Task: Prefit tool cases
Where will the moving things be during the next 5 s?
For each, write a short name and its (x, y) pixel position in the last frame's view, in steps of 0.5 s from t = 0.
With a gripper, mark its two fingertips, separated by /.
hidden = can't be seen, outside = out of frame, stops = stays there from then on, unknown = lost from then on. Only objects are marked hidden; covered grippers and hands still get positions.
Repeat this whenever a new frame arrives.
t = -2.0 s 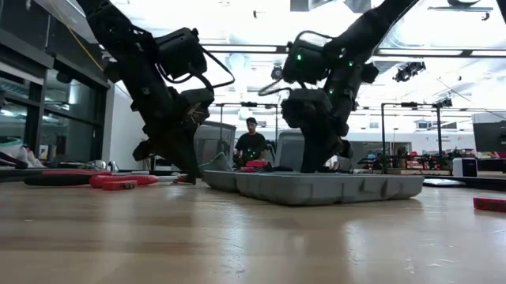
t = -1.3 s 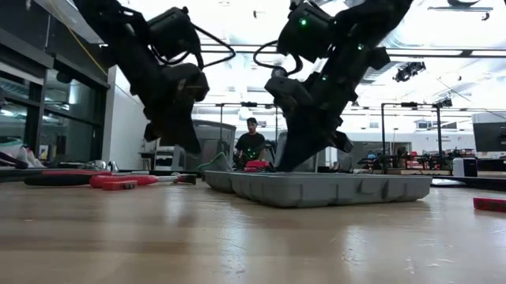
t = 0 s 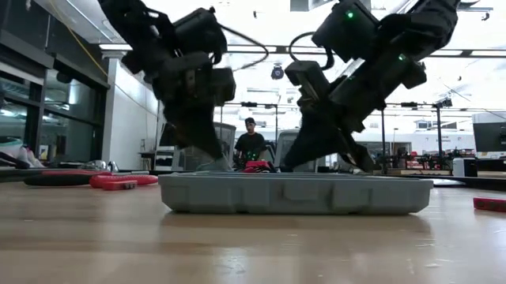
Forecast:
gray plastic tool case: (296, 193) (296, 193) (297, 193) (311, 193) (312, 193) (312, 193) (312, 193) (311, 193) (305, 192) (296, 189) (295, 189)
robot's left gripper: (221, 157)/(221, 157) (236, 160)/(236, 160) (232, 178)/(232, 178) (232, 178)/(232, 178) (243, 136)/(243, 136) (244, 153)/(244, 153) (246, 145)/(246, 145) (244, 150)/(244, 150) (241, 165)/(241, 165) (243, 159)/(243, 159) (239, 153)/(239, 153)
robot's right gripper: (286, 165)/(286, 165) (280, 172)/(280, 172) (276, 172)/(276, 172) (278, 175)/(278, 175) (277, 174)/(277, 174) (278, 174)/(278, 174) (276, 172)/(276, 172) (267, 178)/(267, 178) (266, 177)/(266, 177) (262, 172)/(262, 172) (263, 173)/(263, 173)

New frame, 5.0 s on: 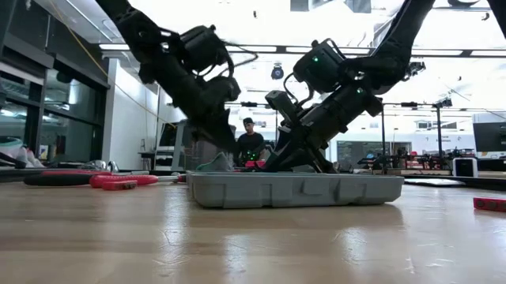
gray plastic tool case: (295, 189) (296, 190) (217, 196) (259, 194) (259, 194) (290, 194) (331, 193) (331, 192) (331, 192) (340, 192) (344, 192)
hex key set in red holder: (248, 172) (250, 171) (250, 170) (259, 171) (259, 171) (258, 172) (258, 172) (262, 172) (263, 172) (266, 172) (268, 172)
robot's left gripper: (239, 153)/(239, 153) (237, 176)/(237, 176) (246, 175)/(246, 175) (234, 148)/(234, 148) (205, 160)/(205, 160) (187, 180)/(187, 180) (202, 183)/(202, 183) (197, 182)/(197, 182) (240, 149)/(240, 149) (261, 179)/(261, 179) (262, 178)/(262, 178)
robot's right gripper: (263, 173)/(263, 173) (263, 173)/(263, 173) (264, 177)/(264, 177) (287, 177)/(287, 177) (293, 176)/(293, 176) (286, 177)/(286, 177) (277, 175)/(277, 175) (281, 178)/(281, 178) (282, 171)/(282, 171) (283, 172)/(283, 172) (282, 166)/(282, 166)

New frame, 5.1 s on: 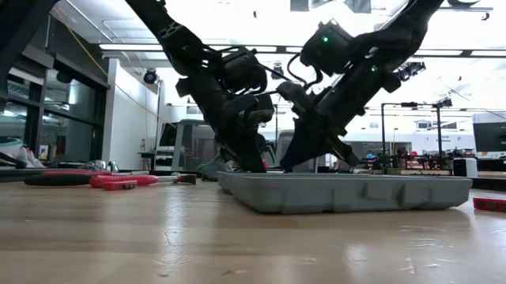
gray plastic tool case: (344, 192) (348, 192) (356, 194) (366, 195) (369, 195) (365, 195) (368, 197) (374, 199) (372, 200) (378, 201) (380, 201)
hex key set in red holder: (269, 172) (270, 172) (269, 171) (273, 172) (275, 173) (275, 173) (276, 173) (276, 171) (273, 160) (267, 148) (276, 160)
robot's left gripper: (262, 178)/(262, 178) (264, 175)/(264, 175) (273, 154)/(273, 154) (270, 182)/(270, 182) (267, 185)/(267, 185) (266, 186)/(266, 186) (265, 186)/(265, 186) (265, 184)/(265, 184) (274, 151)/(274, 151) (268, 144)/(268, 144) (273, 133)/(273, 133)
robot's right gripper: (284, 168)/(284, 168) (291, 185)/(291, 185) (299, 165)/(299, 165) (303, 177)/(303, 177) (287, 164)/(290, 167) (292, 171)/(301, 181) (283, 177)/(286, 180) (284, 172)/(284, 172) (291, 151)/(291, 151) (278, 131)/(278, 131) (294, 141)/(294, 141)

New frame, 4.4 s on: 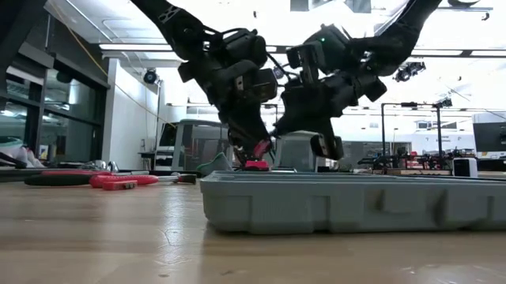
gray plastic tool case: (378, 201) (379, 201) (381, 201) (382, 201) (383, 201) (377, 202) (372, 202) (368, 202) (354, 203) (351, 203) (348, 204)
hex key set in red holder: (265, 146) (274, 157) (283, 169) (278, 164) (275, 169) (267, 164) (263, 160) (260, 157) (253, 156) (247, 152) (242, 155)
robot's left gripper: (270, 146)/(270, 146) (271, 134)/(271, 134) (273, 143)/(273, 143) (269, 133)/(269, 133) (265, 139)/(265, 139) (268, 171)/(268, 171) (257, 133)/(257, 133) (256, 144)/(256, 144) (249, 147)/(249, 147) (204, 139)/(204, 139) (217, 140)/(217, 140)
robot's right gripper: (277, 131)/(277, 131) (297, 137)/(297, 137) (298, 161)/(298, 161) (287, 143)/(287, 143) (291, 164)/(291, 164) (293, 167)/(293, 167) (281, 148)/(281, 148) (278, 145)/(279, 145) (270, 144)/(270, 144) (268, 137)/(268, 137) (267, 146)/(267, 146)

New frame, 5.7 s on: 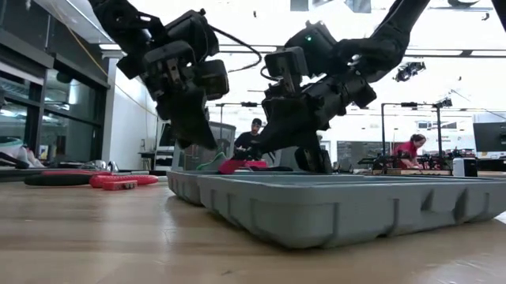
gray plastic tool case: (342, 205) (338, 204) (334, 203) (330, 202) (330, 199) (330, 198) (334, 196) (339, 195) (350, 195) stops
hex key set in red holder: (236, 163) (239, 165) (241, 168) (243, 171) (255, 171) (257, 171) (254, 170) (253, 170) (261, 171) (261, 171) (268, 168)
robot's left gripper: (215, 149)/(215, 149) (223, 151)/(223, 151) (231, 165)/(231, 165) (232, 183)/(232, 182) (234, 186)/(234, 186) (240, 166)/(240, 166) (243, 146)/(243, 146) (233, 174)/(233, 174) (240, 170)/(240, 170) (240, 170)/(240, 170) (243, 176)/(243, 176)
robot's right gripper: (256, 149)/(256, 149) (256, 158)/(256, 158) (257, 167)/(257, 167) (259, 171)/(259, 172) (269, 146)/(272, 153) (284, 162)/(288, 168) (274, 162)/(275, 162) (270, 175)/(270, 175) (286, 181)/(286, 181) (292, 175)/(292, 175) (283, 170)/(283, 170)

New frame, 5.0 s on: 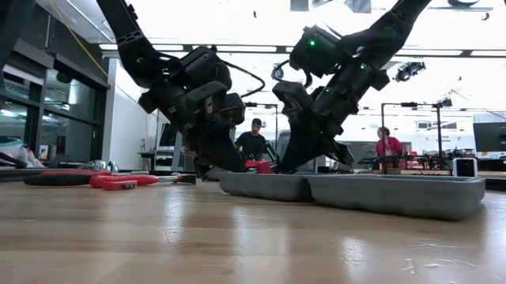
gray plastic tool case: (350, 194) (353, 194) (353, 194) (353, 194) (353, 194) (353, 194) (344, 194) (338, 194) (339, 194) (336, 193) (334, 192)
hex key set in red holder: (268, 168) (270, 168) (270, 168) (272, 169) (277, 170) (278, 171) (274, 171) (269, 171) (267, 171) (264, 172) (262, 173)
robot's left gripper: (243, 176)/(243, 176) (237, 183)/(237, 183) (237, 183)/(237, 183) (237, 183)/(237, 183) (237, 184)/(237, 184) (236, 184)/(236, 184) (237, 184)/(237, 184) (240, 172)/(240, 172) (240, 173)/(240, 173) (240, 173)/(240, 173) (247, 152)/(247, 152)
robot's right gripper: (283, 170)/(283, 170) (303, 179)/(303, 179) (285, 147)/(285, 147) (278, 160)/(278, 160) (282, 166)/(282, 166) (295, 158)/(295, 158) (276, 170)/(276, 170) (311, 165)/(311, 165) (275, 170)/(275, 170) (273, 152)/(273, 152) (277, 176)/(277, 176)

